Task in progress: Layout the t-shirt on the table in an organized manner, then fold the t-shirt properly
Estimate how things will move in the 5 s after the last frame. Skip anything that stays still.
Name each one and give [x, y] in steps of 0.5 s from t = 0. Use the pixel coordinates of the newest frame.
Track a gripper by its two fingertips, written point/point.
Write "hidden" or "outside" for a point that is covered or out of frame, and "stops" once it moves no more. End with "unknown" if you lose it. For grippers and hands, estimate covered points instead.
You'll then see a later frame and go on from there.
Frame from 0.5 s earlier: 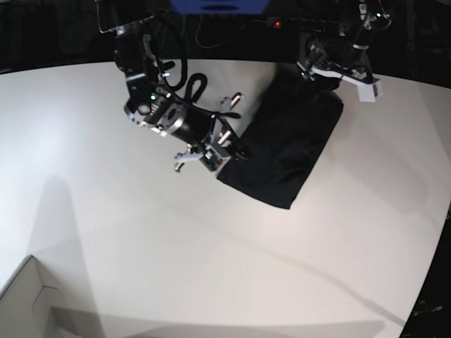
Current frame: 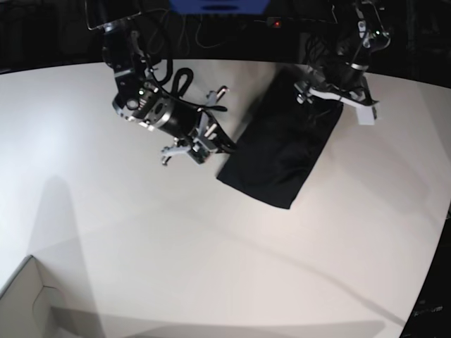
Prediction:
black t-shirt: [285, 138] [287, 137] [290, 136] [290, 136] [289, 136] [284, 143] [278, 152] [272, 160] [242, 170] [194, 161] [178, 155]
robot's left gripper: [320, 114]/[299, 123] [312, 114]/[306, 116] [335, 104]/[334, 104] [338, 97]/[335, 100] [342, 86]/[326, 101] [332, 96]/[319, 112] [311, 110]/[308, 115] [319, 151]/[313, 151] [290, 202]/[286, 197] [208, 203]/[208, 196] [181, 188]/[182, 182]
robot's right gripper: [231, 148]/[230, 149] [229, 148]/[228, 149] [229, 148]/[228, 149] [229, 148]/[228, 149] [229, 148]/[229, 149] [224, 148]/[223, 149] [204, 156]/[203, 157] [126, 181]/[125, 182] [88, 162]/[87, 162] [96, 127]/[95, 127] [100, 128]/[99, 128]

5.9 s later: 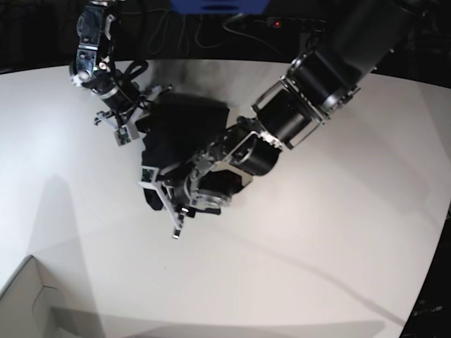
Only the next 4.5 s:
robot's left gripper: [174, 190]/[176, 184] [175, 191]/[176, 184] [181, 195]/[183, 188] [181, 207]/[186, 191] [188, 220]/[193, 204] [280, 261]/[275, 248] [379, 173]/[378, 173] [399, 71]/[399, 71] [373, 26]/[373, 26] [323, 20]/[323, 20]
robot's right gripper: [155, 131]/[154, 131] [162, 127]/[161, 128] [154, 128]/[153, 129] [150, 132]/[149, 133] [150, 133]/[149, 133] [92, 132]/[91, 133] [28, 79]/[27, 79] [42, 47]/[41, 46] [77, 14]/[76, 14] outside

